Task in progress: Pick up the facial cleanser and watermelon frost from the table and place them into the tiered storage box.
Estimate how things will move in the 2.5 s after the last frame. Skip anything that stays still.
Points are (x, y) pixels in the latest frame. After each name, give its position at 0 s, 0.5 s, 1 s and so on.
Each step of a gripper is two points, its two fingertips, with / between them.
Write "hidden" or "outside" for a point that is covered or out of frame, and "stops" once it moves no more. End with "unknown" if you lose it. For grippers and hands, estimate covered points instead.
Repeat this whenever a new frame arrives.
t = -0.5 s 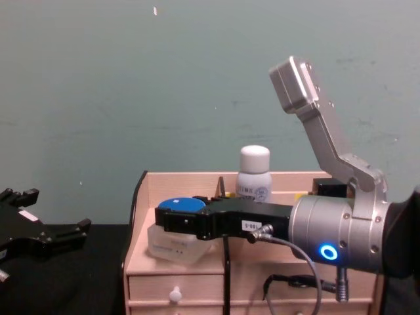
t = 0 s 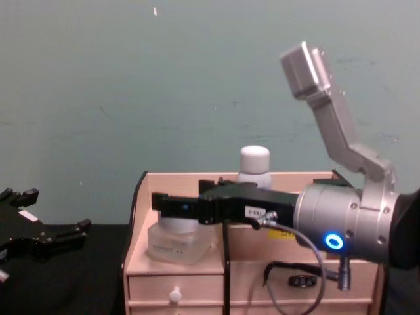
robot's right gripper: (155, 209)/(200, 195) (157, 157)/(203, 145) (233, 152)/(273, 136) (366, 193)/(400, 174) (313, 236)/(357, 208) (290, 240)/(334, 212)

